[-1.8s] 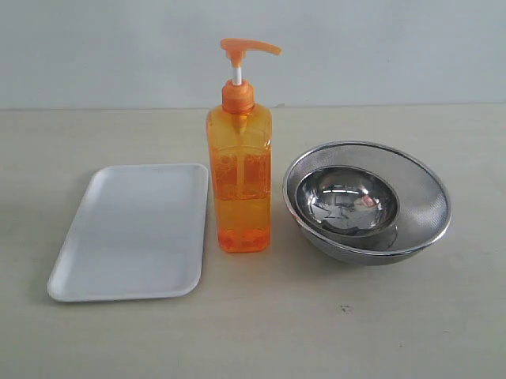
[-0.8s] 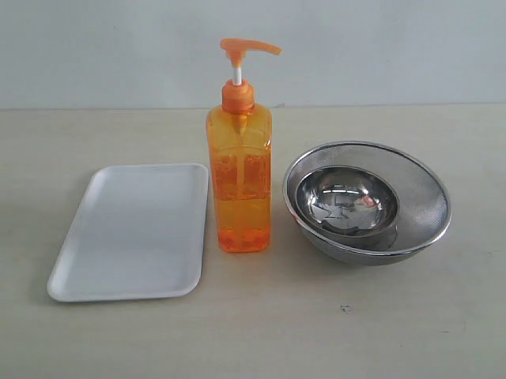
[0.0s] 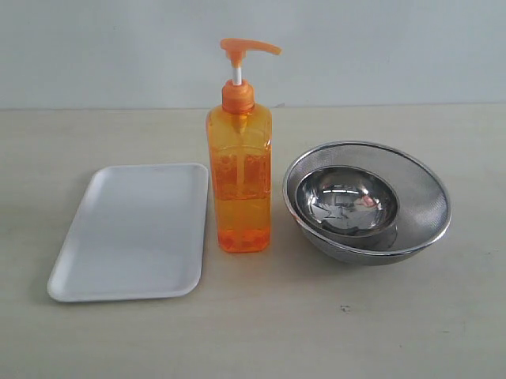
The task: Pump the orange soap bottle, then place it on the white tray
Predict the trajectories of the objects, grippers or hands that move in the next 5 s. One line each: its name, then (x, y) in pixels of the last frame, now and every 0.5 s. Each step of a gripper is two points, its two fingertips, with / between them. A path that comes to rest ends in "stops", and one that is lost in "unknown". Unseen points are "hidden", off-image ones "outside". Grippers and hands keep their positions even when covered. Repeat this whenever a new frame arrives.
robot's left gripper: outside outside outside outside outside outside outside outside (40, 170)/(44, 170) (47, 165)/(50, 165) (89, 176)/(92, 176)

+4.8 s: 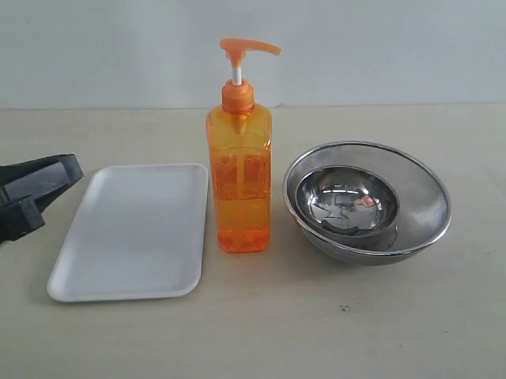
robot's left gripper: (70, 161)/(73, 161) (94, 148)/(97, 149) (111, 141)/(114, 141) (152, 183)/(155, 184) (210, 200)/(214, 201) (244, 210)/(248, 211) (265, 214)/(283, 221) (231, 208)/(293, 223) (234, 198)/(303, 209) (216, 181)/(283, 191) (215, 170)/(281, 176)

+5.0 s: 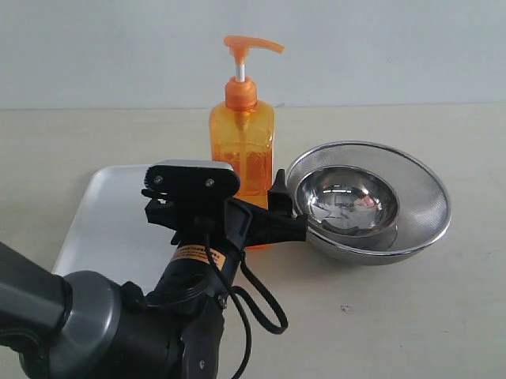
robot's left gripper: (215, 170)/(281, 176) (218, 168)/(284, 175) (222, 164)/(288, 173) (209, 158)/(287, 167) (211, 145)/(288, 152) (219, 142)/(287, 147) (224, 138)/(279, 150) (215, 136)/(271, 149) (215, 130)/(269, 150) (227, 129)/(278, 154) (228, 129)/(279, 155)

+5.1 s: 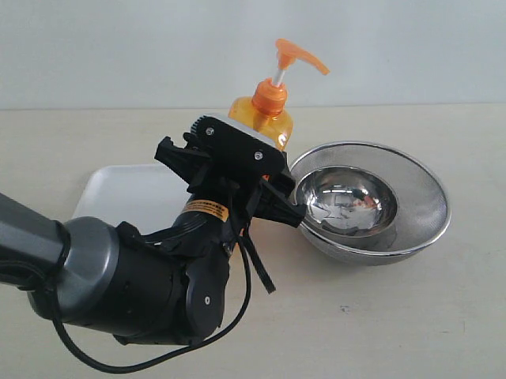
robot's right gripper: outside outside outside outside (321, 23)/(321, 23) (322, 39)/(322, 39) (317, 29)/(317, 29) (296, 42)/(296, 42) (304, 40)/(304, 40) (297, 46)/(297, 46) (289, 52)/(289, 52)

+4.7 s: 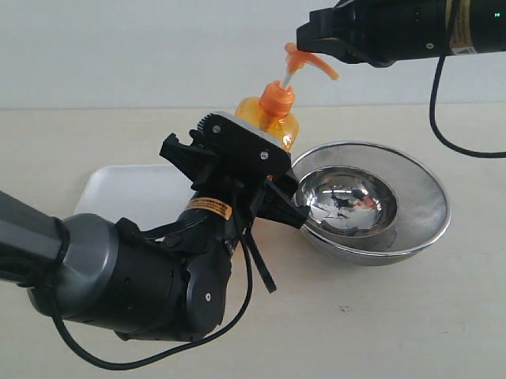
robot's right gripper: (295, 47)/(295, 47) (288, 51)/(288, 51) (287, 60)/(287, 60) (292, 56)/(292, 56) (283, 56)/(317, 53) (290, 15)/(315, 13) outside (502, 58)/(502, 58) (482, 118)/(482, 118) outside outside

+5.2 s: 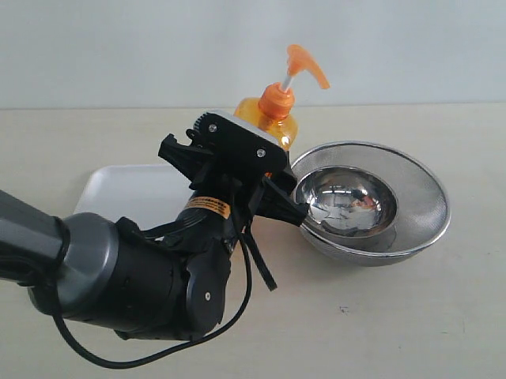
orange soap pump bottle: (247, 158) (247, 158) (247, 158) (247, 158) (247, 158) (247, 158) (247, 158) (247, 158) (245, 157) (237, 144) (228, 124)
robot's left gripper: (234, 129)/(283, 154) (234, 129)/(283, 154) (234, 128)/(283, 153) (234, 128)/(283, 153) (234, 128)/(283, 153) (234, 128)/(283, 153) (234, 128)/(283, 153) (234, 128)/(283, 153) (232, 128)/(281, 152) (216, 119)/(269, 139) (205, 100)/(261, 119)

